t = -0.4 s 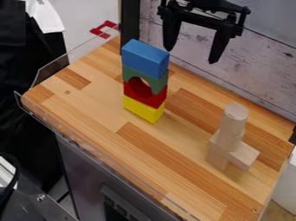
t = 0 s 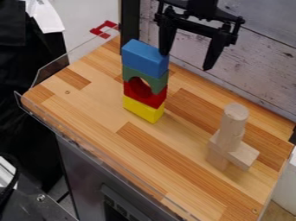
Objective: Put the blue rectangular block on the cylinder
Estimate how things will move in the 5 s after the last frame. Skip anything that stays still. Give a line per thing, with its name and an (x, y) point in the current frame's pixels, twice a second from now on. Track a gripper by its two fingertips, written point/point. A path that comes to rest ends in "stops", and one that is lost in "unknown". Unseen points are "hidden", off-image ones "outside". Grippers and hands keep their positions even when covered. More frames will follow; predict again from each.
blue rectangular block: (145, 59) (145, 59) (145, 59) (145, 59) (145, 59) (145, 59) (147, 60) (154, 51) (186, 52) (222, 73) (246, 58)
black robot gripper: (164, 55)/(206, 70) (147, 47)/(189, 52) (131, 40)/(172, 34) (128, 42)/(162, 26) (128, 51)/(160, 36) (131, 58)/(157, 45) (136, 60)/(156, 48) (143, 52)/(164, 41) (173, 54)/(198, 44) (206, 73)/(235, 65) (229, 58)/(259, 49)

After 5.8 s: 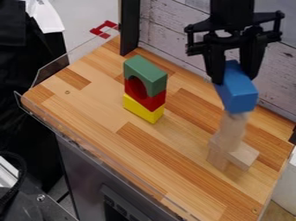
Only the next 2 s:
blue rectangular block: (235, 87) (236, 90) (237, 93) (238, 95) (239, 98)
black robot gripper: (218, 84)/(249, 79) (220, 87)/(251, 82) (221, 89)/(254, 84) (219, 88)/(260, 84) (218, 88)/(265, 84)

